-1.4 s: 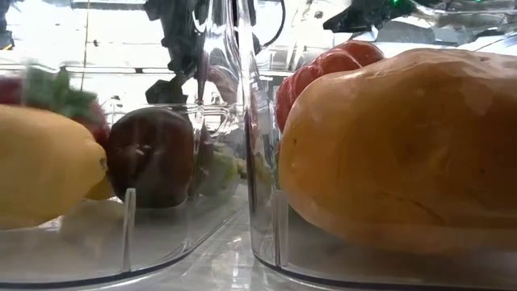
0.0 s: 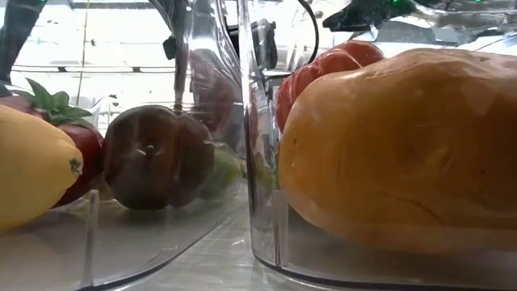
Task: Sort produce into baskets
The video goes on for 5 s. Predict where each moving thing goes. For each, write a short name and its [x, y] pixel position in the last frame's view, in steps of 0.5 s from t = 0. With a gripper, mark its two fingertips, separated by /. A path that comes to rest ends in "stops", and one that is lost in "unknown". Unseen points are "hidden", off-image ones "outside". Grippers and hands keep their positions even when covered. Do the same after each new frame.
robot's left gripper: [219, 175]/[231, 160] [219, 175]/[229, 164] [221, 173]/[227, 167] [221, 170]/[226, 165] [232, 90]/[235, 80] [177, 60]/[176, 40] [177, 72]/[173, 52] [212, 50]/[209, 43] [187, 76]/[186, 75] [160, 69]/[159, 67] [148, 71]/[148, 70]
robot's right gripper: [325, 25]/[333, 30] [325, 25]/[333, 30] [325, 25]/[333, 30] [325, 25]/[333, 30] [325, 28]/[333, 32] [325, 27]/[333, 31] [325, 26]/[333, 31] [333, 34]/[340, 43] [360, 25]/[368, 38] [370, 55]/[378, 71] [384, 87]/[389, 96]

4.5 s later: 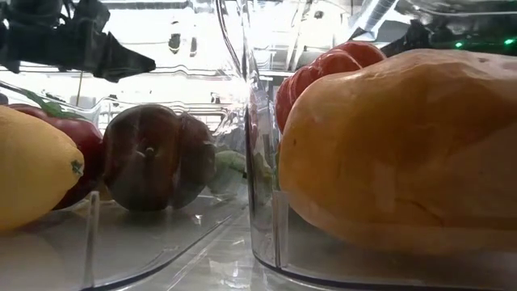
robot's left gripper: [160, 69]/[159, 67] [148, 71]/[148, 70] [145, 75]/[145, 75] [144, 95]/[144, 95] stops
robot's right gripper: [370, 55]/[378, 71] [384, 87]/[389, 96] [386, 90]/[390, 101] [384, 98]/[391, 103] stops

